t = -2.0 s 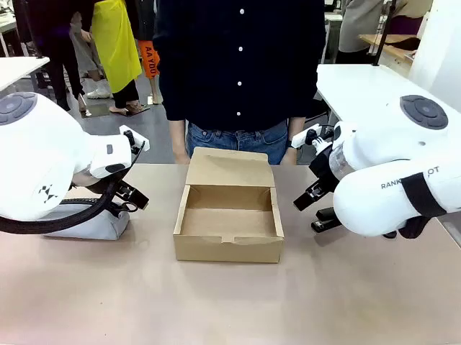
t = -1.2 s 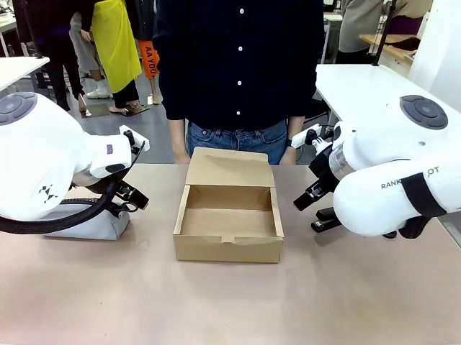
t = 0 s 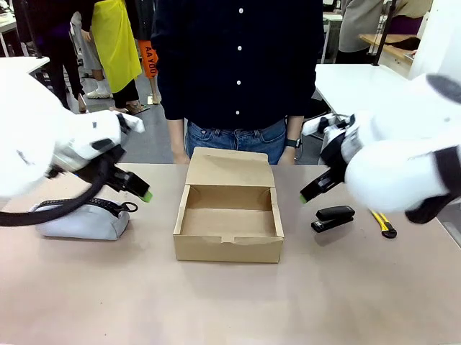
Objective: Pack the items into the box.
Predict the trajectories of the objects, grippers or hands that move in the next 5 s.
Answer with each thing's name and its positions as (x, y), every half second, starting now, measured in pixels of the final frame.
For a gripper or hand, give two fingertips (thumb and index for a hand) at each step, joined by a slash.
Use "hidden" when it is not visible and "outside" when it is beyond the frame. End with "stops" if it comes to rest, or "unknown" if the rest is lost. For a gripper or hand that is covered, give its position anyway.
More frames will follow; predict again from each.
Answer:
hand on the right: (278, 167)/(283, 178) (278, 167)/(283, 178) (304, 161)/(314, 173) (331, 155)/(346, 169) (346, 153)/(365, 168) (346, 156)/(365, 172) (346, 158)/(366, 175) (346, 160)/(365, 177) (346, 160)/(365, 177) stops
robot's left gripper: (148, 199)/(122, 188) (42, 147)/(24, 165) outside outside outside stops
robot's right gripper: (329, 185)/(303, 198) (437, 175)/(415, 160) outside outside outside outside outside (443, 176)/(407, 172) (439, 179)/(404, 174) (408, 199)/(375, 200) (397, 211)/(366, 214)

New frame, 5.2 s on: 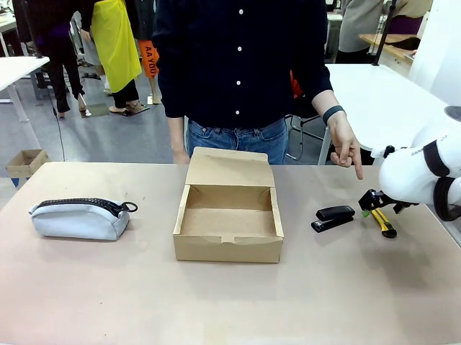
yellow utility knife: (380, 218) (380, 218) (380, 218) (380, 218) (392, 212) (421, 196) (430, 188) (390, 178) (304, 176) (225, 205) (227, 205)
hand on the left: (190, 165)/(184, 177) (190, 165)/(184, 177) (190, 165)/(185, 177) (191, 166)/(185, 177) (186, 166)/(180, 178) (176, 167)/(170, 178) (169, 167)/(164, 179) (169, 167)/(164, 179) (176, 167)/(171, 178) (189, 166)/(184, 178) (194, 164)/(189, 176)
hand on the right: (342, 162)/(360, 179) (342, 162)/(359, 179) (342, 162)/(360, 179) (342, 161)/(360, 179) (325, 162)/(340, 178) (285, 165)/(293, 177) (269, 167)/(274, 177) (268, 167)/(273, 177) (270, 166)/(276, 176) (277, 166)/(282, 177) (281, 167)/(286, 177)
robot's right gripper: (396, 213)/(365, 214) (392, 212)/(362, 213) (379, 215)/(371, 215) (381, 213)/(372, 213) (382, 212)/(373, 213) (424, 182)/(414, 182) (427, 182)/(417, 182) (396, 168)/(387, 170) (291, 161)/(287, 167) (216, 200)/(215, 207) (221, 195)/(220, 203)

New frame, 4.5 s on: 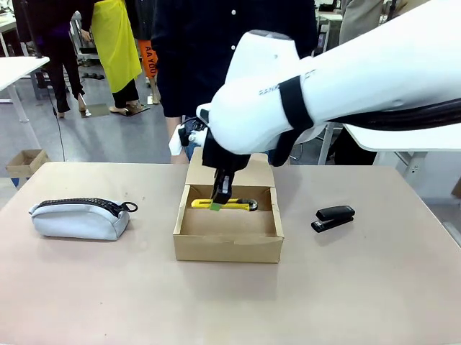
yellow utility knife: (225, 205) (227, 205) (229, 219) (229, 241) stops
hand on the left: (189, 166)/(184, 178) (194, 164)/(189, 176) (198, 163)/(193, 174) (200, 162)/(195, 174) (202, 162)/(197, 174) (201, 162)/(196, 173) (199, 163)/(194, 174) stops
hand on the right: (277, 166)/(282, 177) (281, 167)/(286, 177) (284, 167)/(289, 178) (285, 167)/(290, 178) (284, 167)/(289, 177) (279, 165)/(284, 176) (280, 165)/(285, 176) (282, 165)/(287, 177) (290, 161)/(302, 177) (298, 158)/(318, 178) (302, 155)/(327, 178)
robot's right gripper: (216, 200)/(215, 207) (221, 195)/(220, 203) (222, 189)/(221, 203) (224, 181)/(222, 206) (274, 168)/(263, 185) (394, 171)/(374, 162) (445, 182)/(447, 146) (440, 183)/(440, 148) stops

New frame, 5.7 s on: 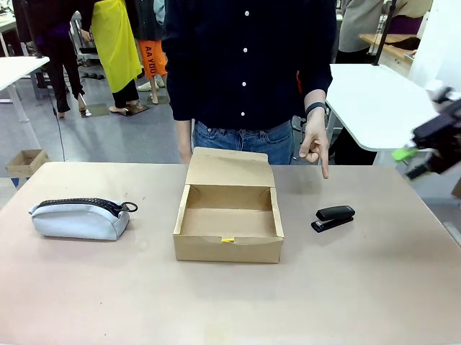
black stapler: (333, 218) (333, 218) (333, 218) (333, 218) (333, 218) (333, 218) (333, 218) (333, 218) (334, 218) (342, 212) (356, 200)
hand on the left: (197, 165)/(192, 177) (198, 165)/(193, 177) (198, 165)/(193, 177) (198, 165)/(193, 177) (198, 165)/(193, 177) (198, 165)/(193, 177) (198, 165)/(193, 177) (198, 165)/(193, 177) (191, 166)/(185, 178) (185, 167)/(180, 178) (183, 167)/(177, 179)
hand on the right: (302, 155)/(326, 178) (301, 155)/(325, 179) (300, 156)/(324, 179) (300, 157)/(323, 180) (299, 157)/(321, 180) (298, 157)/(321, 180) (297, 157)/(320, 180) (294, 156)/(309, 168) (278, 157)/(285, 162) (270, 161)/(275, 167) (273, 166)/(278, 174)
robot's right gripper: (405, 178)/(389, 161) (364, 176)/(361, 186) (346, 174)/(370, 195) (347, 175)/(371, 195) (341, 175)/(364, 196) (336, 193)/(355, 216) (328, 203)/(345, 226) (329, 208)/(339, 222) (330, 213)/(337, 223) (331, 215)/(337, 223) (343, 203)/(349, 211)

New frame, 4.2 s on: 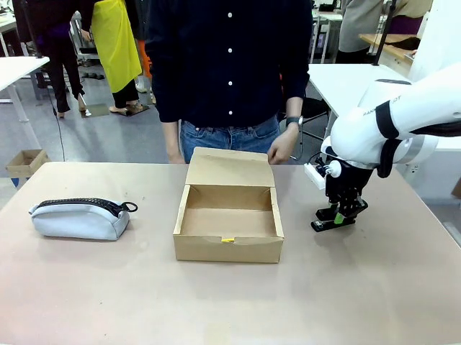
black stapler: (334, 218) (348, 207) (362, 196) (358, 196) (319, 192) (262, 192) (241, 203) (224, 217) (224, 229) stops
hand on the left: (187, 167)/(181, 178) (184, 167)/(179, 179) (181, 167)/(176, 179) (183, 167)/(178, 179) (192, 166)/(187, 178) (201, 165)/(196, 177) stops
hand on the right: (269, 159)/(274, 163) (271, 163)/(276, 170) (274, 167)/(279, 176) (275, 168)/(280, 177) (280, 168)/(285, 178) (287, 167)/(292, 178) (289, 167)/(294, 178) (289, 167)/(294, 178) (288, 167)/(293, 178) stops
robot's right gripper: (331, 215)/(337, 222) (332, 215)/(338, 222) (357, 194)/(362, 201) (355, 198)/(359, 205) (321, 180)/(323, 188) (240, 191)/(243, 199) (220, 208)/(223, 217) (220, 197)/(227, 219) (223, 198)/(231, 219) (226, 195)/(235, 218) (274, 173)/(274, 190)

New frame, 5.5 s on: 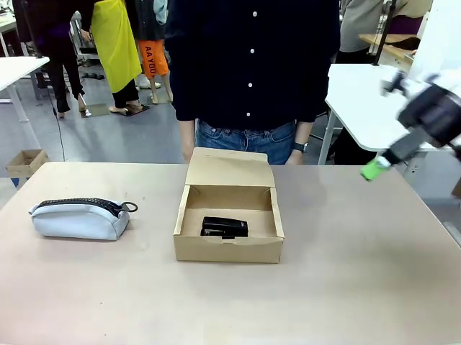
hand on the left: (199, 165)/(194, 177) (199, 165)/(194, 177) (198, 165)/(193, 177) outside outside outside (219, 183)/(205, 201) (224, 189)/(209, 207) (224, 189)/(210, 207) (228, 170)/(217, 187) (201, 129)/(197, 134)
hand on the right: (285, 167)/(290, 178) (285, 167)/(290, 178) (285, 167)/(290, 178) outside outside outside (240, 181)/(254, 205) (235, 187)/(247, 207) (234, 185)/(246, 206) (235, 165)/(241, 185) (264, 134)/(268, 140)
robot's left gripper: outside outside outside outside outside outside outside outside outside (42, 148)/(38, 183) (75, 154)/(69, 189)
robot's right gripper: (369, 182)/(368, 177) (427, 200)/(438, 175) (425, 199)/(435, 175) (427, 199)/(437, 175) (427, 199)/(437, 175) (427, 199)/(437, 175) (427, 199)/(437, 175) (427, 199)/(437, 175) (410, 197)/(419, 171) (313, 191)/(308, 165) (304, 195)/(297, 170)

